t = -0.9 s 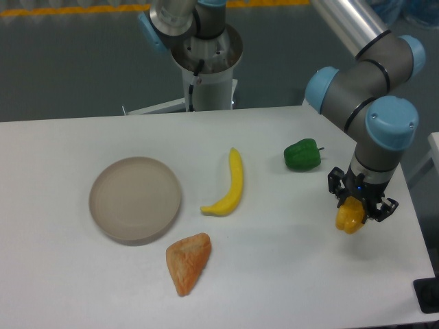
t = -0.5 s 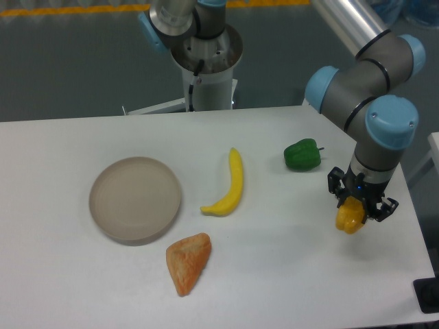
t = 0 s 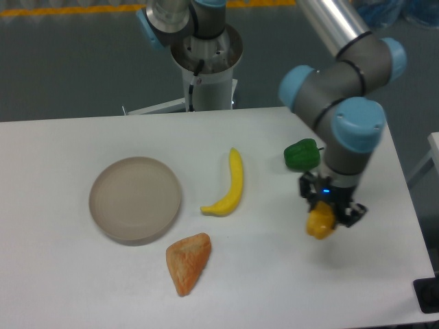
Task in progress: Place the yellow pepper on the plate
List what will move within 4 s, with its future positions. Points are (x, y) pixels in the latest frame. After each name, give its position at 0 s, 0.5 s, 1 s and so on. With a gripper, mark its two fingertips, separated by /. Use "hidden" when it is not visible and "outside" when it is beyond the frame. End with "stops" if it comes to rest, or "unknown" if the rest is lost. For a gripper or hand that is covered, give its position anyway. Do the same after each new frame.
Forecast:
yellow pepper: (321, 220) (235, 202) (177, 194) (135, 188) (131, 190) stops
gripper: (326, 223)/(319, 218) (235, 201)/(229, 195) (168, 193)/(163, 187) (137, 191)/(129, 181) (134, 196)/(121, 178) (142, 202)/(121, 175) (272, 212)/(237, 191) (343, 203)/(305, 183) (356, 217)/(321, 193)

